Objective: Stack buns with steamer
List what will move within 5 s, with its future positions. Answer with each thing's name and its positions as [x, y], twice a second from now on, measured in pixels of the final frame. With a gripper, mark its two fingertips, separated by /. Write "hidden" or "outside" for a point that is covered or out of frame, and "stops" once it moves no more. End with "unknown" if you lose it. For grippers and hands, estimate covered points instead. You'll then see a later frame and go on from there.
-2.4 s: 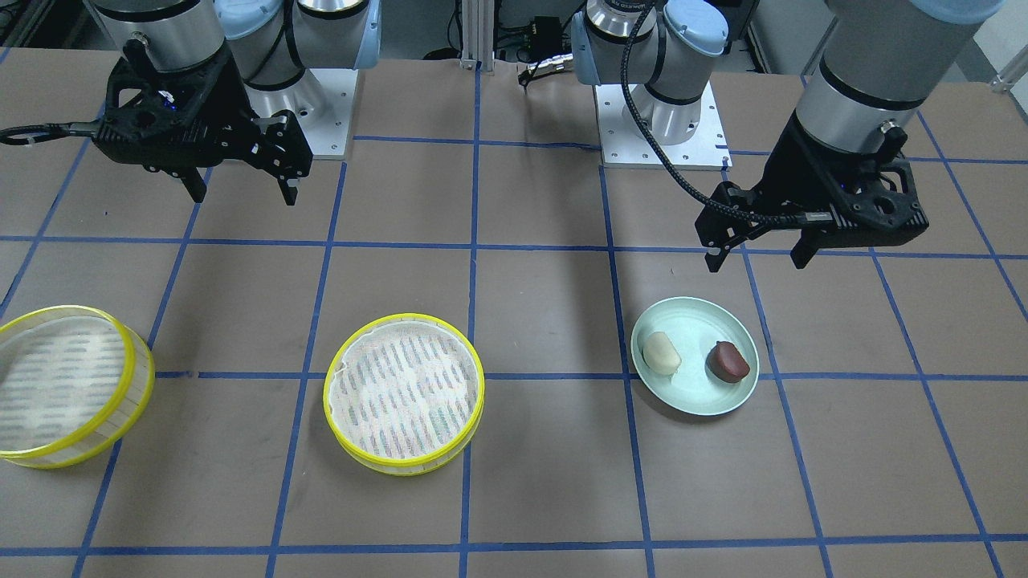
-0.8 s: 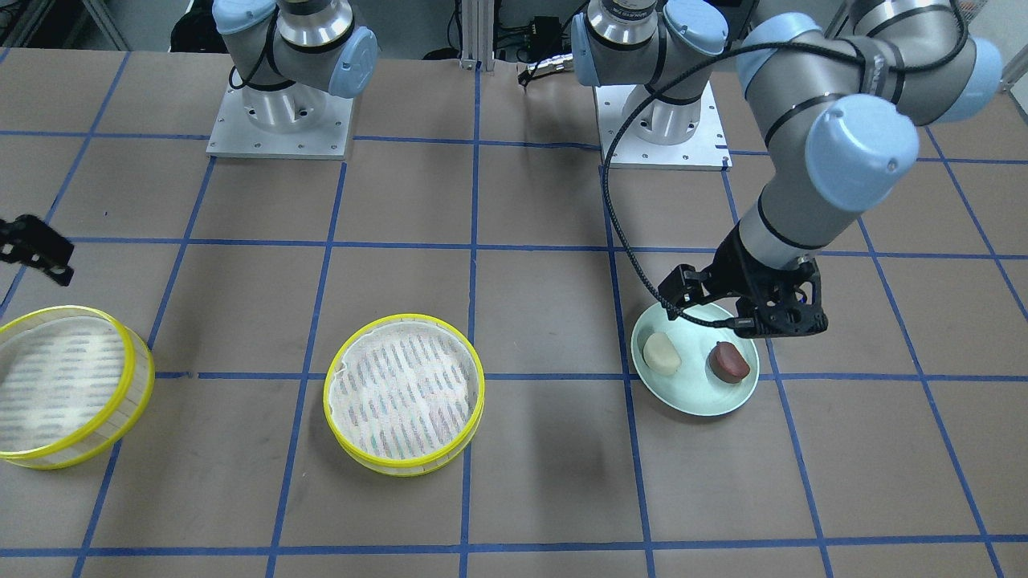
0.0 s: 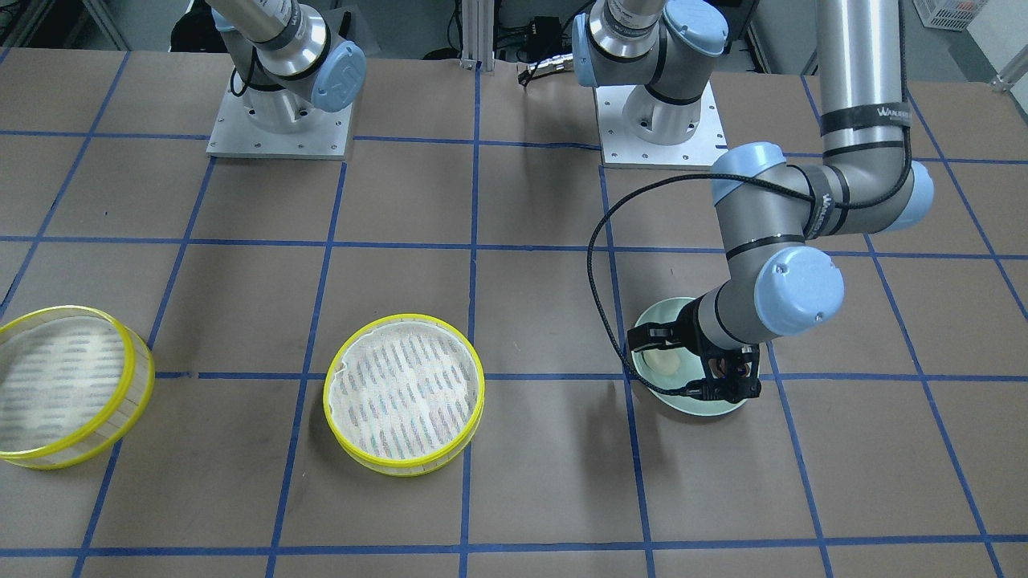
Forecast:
white bun: [662, 353] [662, 353] [644, 359] [588, 376] [525, 378] [458, 371] [445, 374] [435, 377] [429, 379] [429, 379] hidden
yellow-rimmed steamer tray: [64, 387] [64, 387] [64, 384] [63, 376] [61, 369] [58, 365] [75, 365] [94, 366] [154, 367] [256, 366] [332, 361]
robot's left gripper: [690, 344]/[638, 348] [681, 349]/[645, 352] [672, 363]/[664, 364] [603, 366]/[596, 367] [499, 370]/[494, 370] [452, 368]/[448, 369] [465, 364]/[424, 370] [473, 365]/[419, 372] [540, 372]/[482, 385] [689, 358]/[623, 367] [772, 351]/[711, 355]
robot's right gripper: outside [1, 372]/outside [2, 378]/outside outside outside outside outside [11, 365]/[3, 366] [66, 358]/[59, 357] [191, 346]/[185, 345] [279, 340]/[272, 339]

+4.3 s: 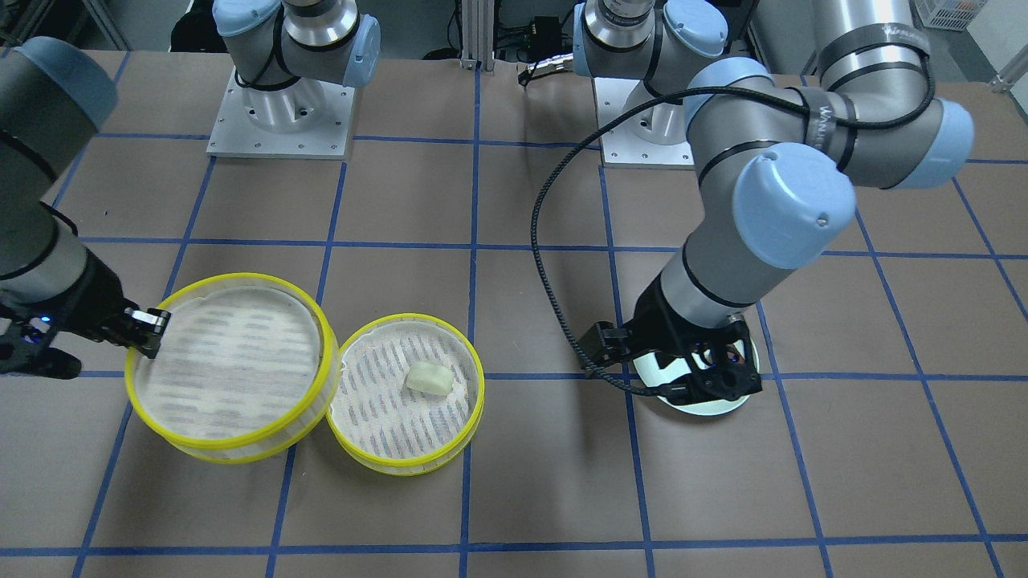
brown bun: hidden hidden [729, 361] [729, 361] [728, 362] [716, 369] [703, 377] [656, 371] [582, 354] [523, 350] [468, 354]
yellow-rimmed steamer tray: [233, 368] [308, 363] [365, 362] [380, 371] [394, 379] stops
robot's left gripper: [647, 363]/[582, 373] [766, 355]/[702, 359] [754, 349]/[699, 354] [751, 347]/[698, 352] [748, 349]/[698, 354] [732, 359]/[718, 360] [707, 370]/[698, 371] [626, 360]/[620, 361] [542, 344]/[536, 345] [486, 343]/[480, 345] [447, 351]/[441, 353]
robot's right gripper: [150, 349]/[143, 348] [262, 340]/[256, 339] [297, 350]/[291, 349] [311, 362]/[305, 361] [320, 363]/[314, 362] [330, 361]/[324, 360] [329, 361]/[323, 360] [328, 361]/[322, 360] [331, 361]/[318, 360] [299, 352]/[238, 347] [253, 245]/[169, 242]

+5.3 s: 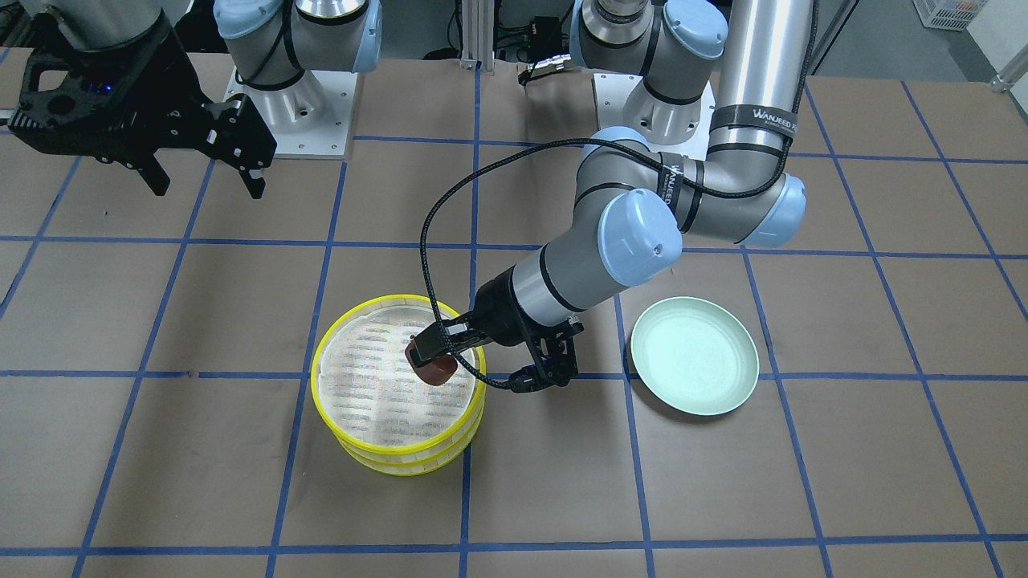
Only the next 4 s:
brown bun: [432, 363] [426, 365] [420, 368] stops
robot's left gripper: [447, 349]/[415, 359] [462, 348]/[410, 364] [562, 356]/[502, 365] [703, 324]/[635, 332] [771, 278]/[698, 285] [769, 269]/[696, 276] [765, 271]/[694, 279] [758, 276]/[689, 283] [761, 280]/[691, 288]
robot's right gripper: [260, 193]/[173, 191] [277, 179]/[191, 178] stops

